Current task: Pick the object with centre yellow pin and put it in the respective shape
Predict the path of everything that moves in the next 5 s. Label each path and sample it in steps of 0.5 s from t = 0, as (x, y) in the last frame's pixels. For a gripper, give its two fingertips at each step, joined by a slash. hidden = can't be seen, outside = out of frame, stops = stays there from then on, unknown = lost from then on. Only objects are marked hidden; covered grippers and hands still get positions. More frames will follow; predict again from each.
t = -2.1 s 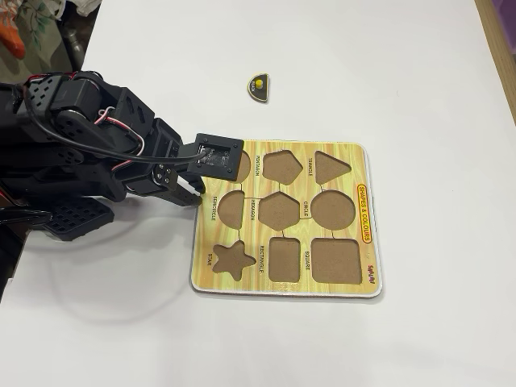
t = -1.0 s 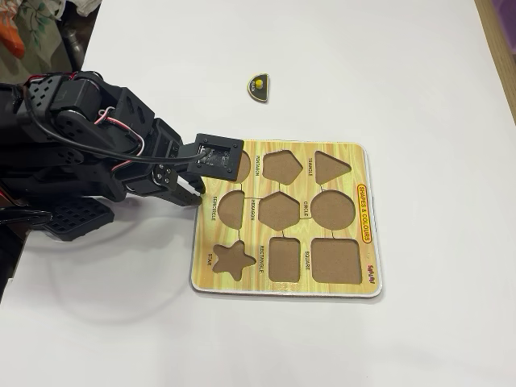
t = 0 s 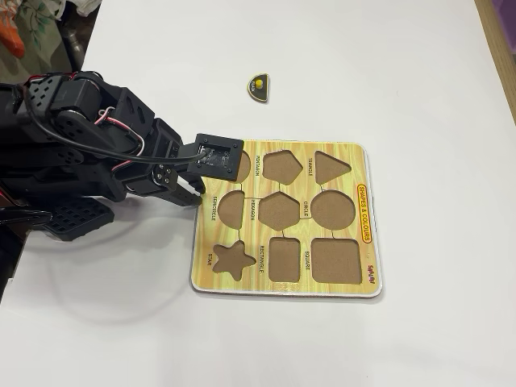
gripper: (200, 196)/(199, 202) (193, 196)/(191, 202) (221, 176)/(219, 183) (254, 130)/(255, 137) (256, 81)/(259, 86) (235, 65)/(239, 69) (237, 77)/(241, 81) (247, 71)/(251, 75) (246, 76)/(250, 79) (250, 83)/(254, 88) (259, 76)/(268, 85)

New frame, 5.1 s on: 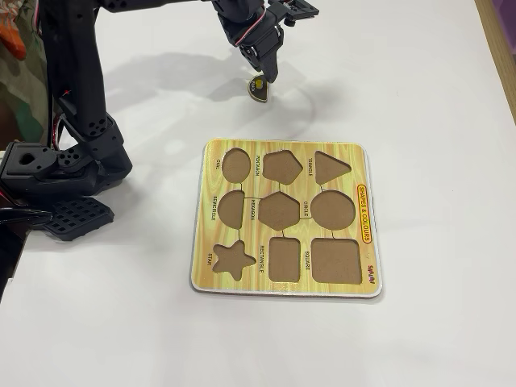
black semicircle piece with yellow pin: (259, 88) (259, 88) (259, 88) (259, 88) (259, 88) (259, 88) (262, 89) (259, 109) (246, 125) (236, 121) (226, 128)
gripper: (260, 75)/(269, 84) (257, 77)/(262, 81) (259, 78)/(261, 80) (261, 81)/(269, 89) (257, 89)/(265, 97) (257, 88)/(260, 91) (260, 87)/(262, 89) (262, 108)/(264, 111) (245, 123)/(247, 126) (230, 125)/(232, 129) (222, 128)/(224, 131)

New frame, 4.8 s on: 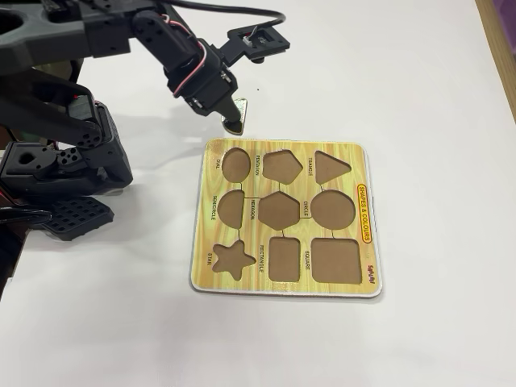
black semicircle piece with yellow pin: (235, 116) (212, 147) (201, 177) (213, 194) (231, 200) (235, 203) (239, 204) (241, 204) (238, 204) stops
gripper: (234, 115)/(237, 118) (213, 144)/(216, 147) (202, 175)/(205, 178) (210, 193)/(213, 196) (230, 196)/(232, 199) (235, 200)/(237, 203) (240, 198)/(243, 202) (240, 199)/(243, 202) stops

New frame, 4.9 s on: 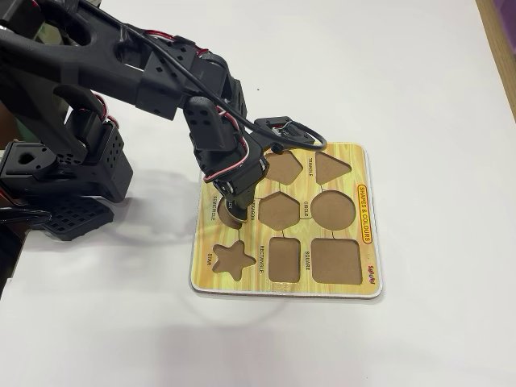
black semicircle piece with yellow pin: (238, 204) (232, 204) (227, 206) stops
gripper: (236, 199)/(239, 202) (231, 198)/(234, 202) (226, 198)/(232, 206) (230, 196)/(247, 220) (246, 183)/(261, 208) (258, 160)/(262, 190) (246, 156)/(243, 187) (233, 159)/(226, 191) (230, 170)/(223, 202) (223, 187)/(216, 217) (221, 189)/(215, 218)

